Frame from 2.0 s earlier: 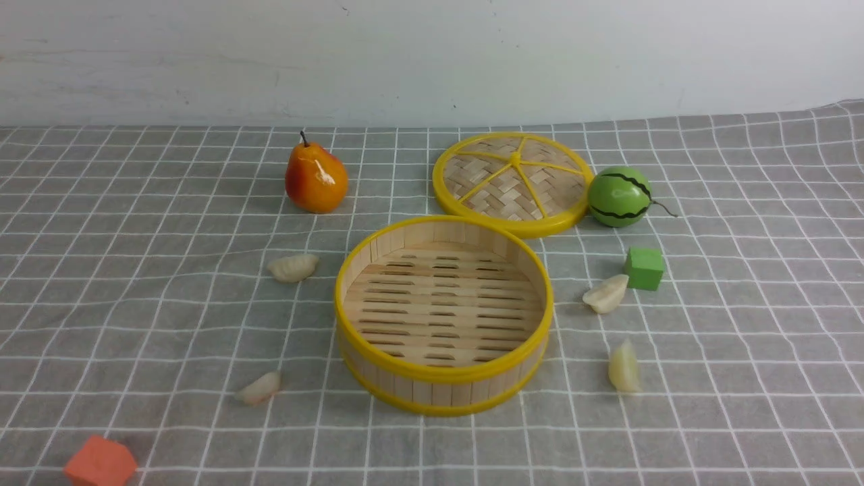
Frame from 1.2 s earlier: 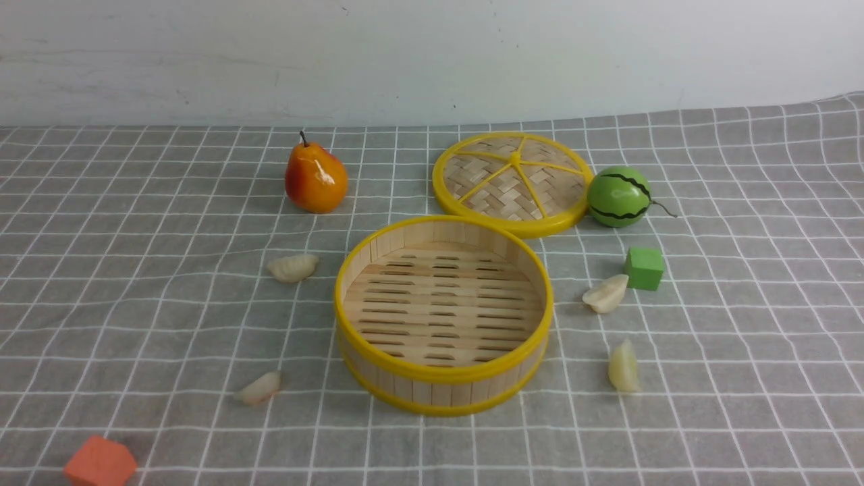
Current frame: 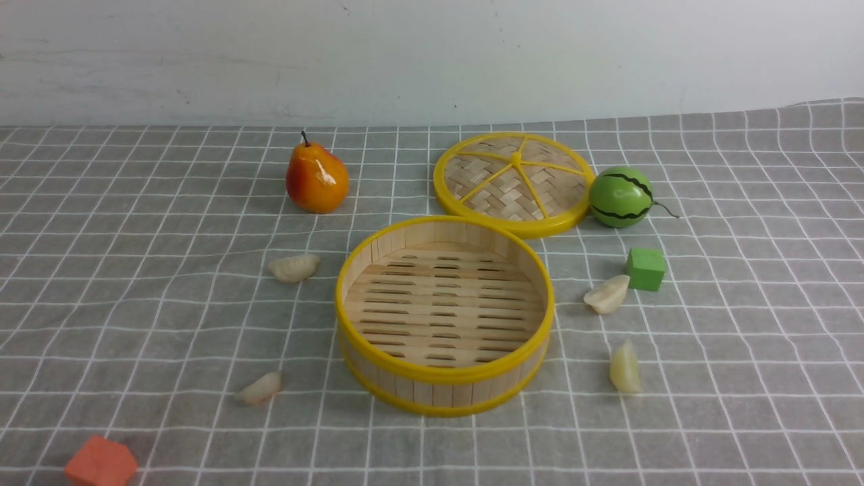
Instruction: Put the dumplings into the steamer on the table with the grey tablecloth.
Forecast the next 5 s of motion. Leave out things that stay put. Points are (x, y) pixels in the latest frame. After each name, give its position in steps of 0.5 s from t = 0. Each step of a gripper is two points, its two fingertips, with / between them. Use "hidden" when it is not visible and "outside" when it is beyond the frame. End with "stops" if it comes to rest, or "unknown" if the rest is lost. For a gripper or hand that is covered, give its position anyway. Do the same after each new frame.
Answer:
white pleated dumpling: (294, 267) (294, 267) (294, 267) (294, 267) hidden hidden hidden hidden (413, 283) stops
robot's left gripper: outside outside (247, 166)/(251, 165) (243, 121)/(270, 123) (115, 201)/(133, 201) (272, 225)/(292, 230) (291, 256)/(320, 278) (304, 182)/(321, 185) (411, 270)/(433, 271) (313, 195)/(363, 197) (247, 393)/(275, 400)
robot's right gripper: outside outside outside (820, 458)/(822, 457) (810, 444)/(813, 443) (795, 434)/(798, 434) (777, 427)/(780, 426) (775, 426)/(780, 426) (769, 423)/(774, 422) (766, 425)/(772, 424) (756, 422)/(762, 422)

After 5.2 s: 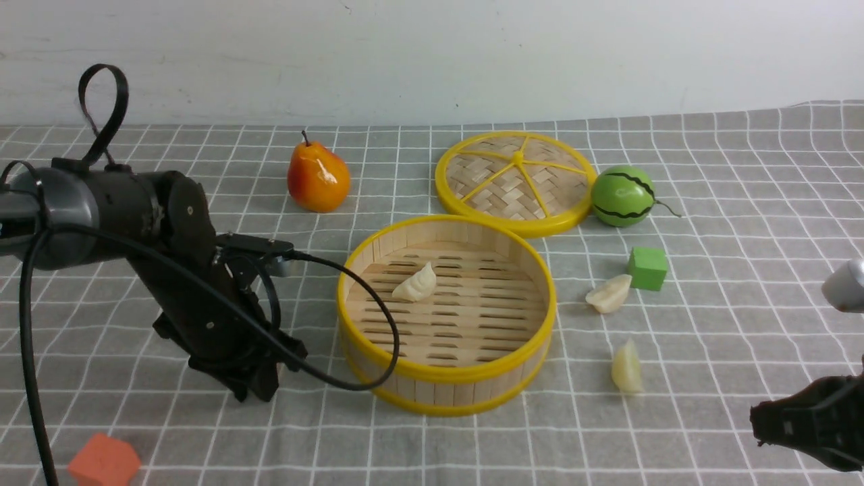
pale yellow-green dumpling: (625, 369) (625, 369) (625, 369) hidden hidden (471, 267) (472, 295) (474, 328) stops
white pleated dumpling: (607, 293) (607, 293) (607, 293) (607, 293) (607, 293) (607, 293) (607, 293) (607, 293) (588, 292) (538, 290) (488, 288)
robot's left gripper: (258, 392)/(275, 397) (353, 291)/(369, 293) (412, 340)/(440, 352) (326, 200)/(351, 208) (102, 307)/(102, 307) outside (9, 478)/(9, 478) (11, 475)/(12, 475) stops
robot's right gripper: (756, 424)/(762, 423) (755, 422)/(762, 422) (752, 420)/(767, 419) (642, 386)/(682, 380) (603, 374)/(626, 367) (495, 275)/(515, 261) (444, 321)/(482, 302) (576, 268)/(618, 270) (582, 288)/(608, 291) (565, 236)/(585, 234) (460, 283)/(483, 273)

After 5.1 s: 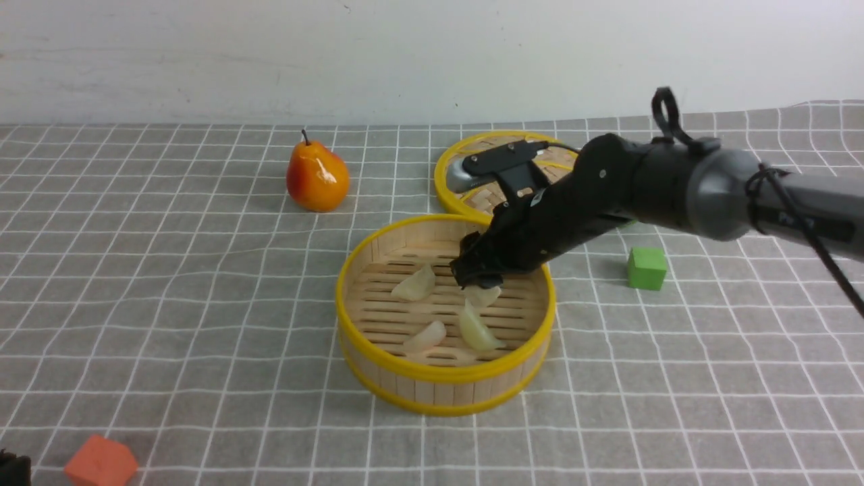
robot's left gripper: (9, 470)/(15, 472) (7, 470)/(16, 472) (6, 470)/(17, 473) outside/(13, 483) outside outside outside outside stops
robot's right gripper: (458, 275)/(490, 261) outside outside outside outside outside outside stops

